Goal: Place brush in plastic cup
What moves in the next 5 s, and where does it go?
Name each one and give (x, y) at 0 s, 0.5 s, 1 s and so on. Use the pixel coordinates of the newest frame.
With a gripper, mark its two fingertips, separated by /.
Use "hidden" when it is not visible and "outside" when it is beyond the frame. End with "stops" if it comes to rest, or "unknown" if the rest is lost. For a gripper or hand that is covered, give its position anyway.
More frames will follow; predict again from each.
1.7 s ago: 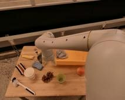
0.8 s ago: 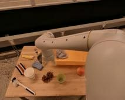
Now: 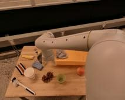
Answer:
robot's right gripper: (44, 65)/(56, 64) (44, 65)/(56, 64) (44, 65)/(56, 64) (44, 65)/(56, 64) (44, 65)/(56, 64) (44, 65)/(56, 64) (41, 67)/(53, 64) (30, 78)/(42, 73) (25, 88)/(36, 80) (24, 92)/(35, 83) (23, 94)/(34, 84)

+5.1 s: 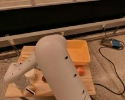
white and black dish brush: (23, 86) (23, 86) (24, 86) (24, 85) (22, 87) (24, 88) (30, 86) (40, 75) (46, 71) (53, 72) (59, 74)
robot's right gripper: (23, 94)/(34, 85) (24, 94)/(34, 85) (28, 91)/(31, 88) (28, 88)/(29, 87) (24, 90)/(25, 90) (24, 92)/(25, 91) (31, 86)/(32, 85) (40, 73)/(41, 72) (45, 66)/(46, 65) (53, 68)/(54, 68) (59, 69)/(60, 69)

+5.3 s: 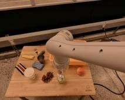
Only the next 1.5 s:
white and black dish brush: (61, 76) (61, 78) (60, 82) (58, 94)
green plastic cup: (61, 78) (61, 79) (61, 81) (59, 87)
robot's right gripper: (60, 71)/(63, 70) (57, 73)/(69, 68) (52, 73)/(68, 67) (48, 72)/(65, 64)

